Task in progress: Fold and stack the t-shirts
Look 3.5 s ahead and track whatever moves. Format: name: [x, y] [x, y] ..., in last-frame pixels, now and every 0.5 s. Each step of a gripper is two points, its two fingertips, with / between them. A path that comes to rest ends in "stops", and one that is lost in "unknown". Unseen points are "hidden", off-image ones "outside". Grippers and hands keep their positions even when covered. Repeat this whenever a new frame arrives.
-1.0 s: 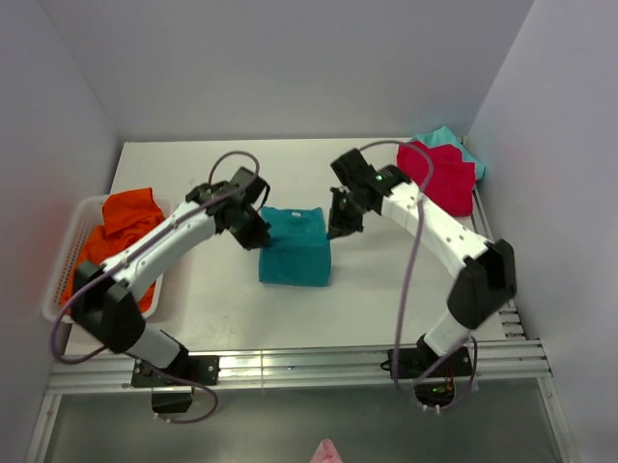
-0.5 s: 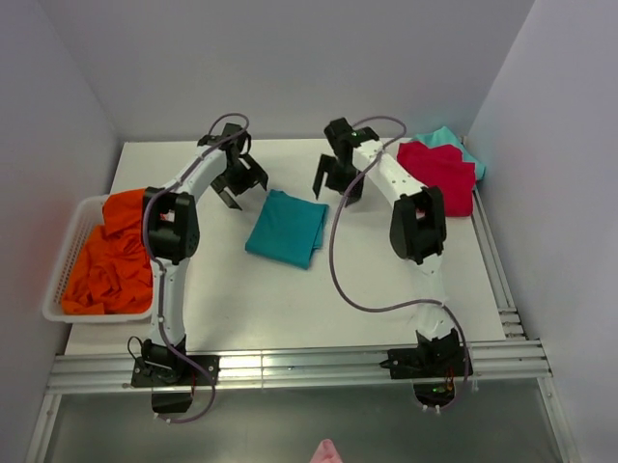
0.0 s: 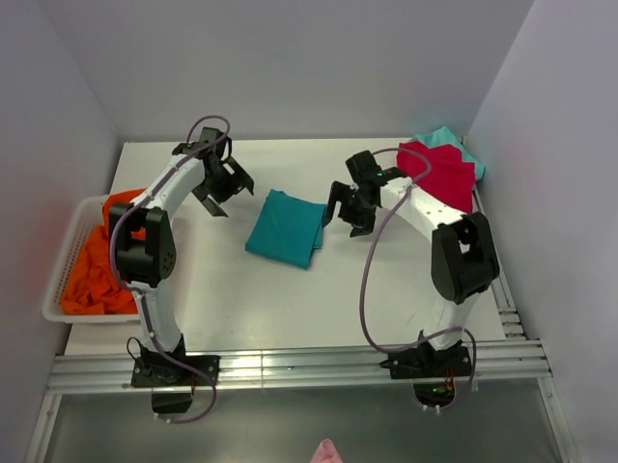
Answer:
teal folded t-shirt: [287, 229] [286, 228] [288, 225] [312, 212] [375, 185] [410, 174] [415, 180] [413, 183]
robot's left gripper: [228, 214]/[252, 194] [220, 234]/[245, 212] [218, 243]/[243, 222] [224, 238]/[248, 217] [227, 250]/[250, 229] [228, 249]/[252, 229] [224, 252]/[250, 234] [219, 232]/[245, 213]
robot's right gripper: [324, 226]/[349, 235] [311, 228]/[332, 236] [307, 227]/[307, 227] [333, 191]/[333, 191] [404, 165]/[404, 165] [440, 169]/[440, 169] [446, 186]/[468, 204] [428, 176]/[455, 197]

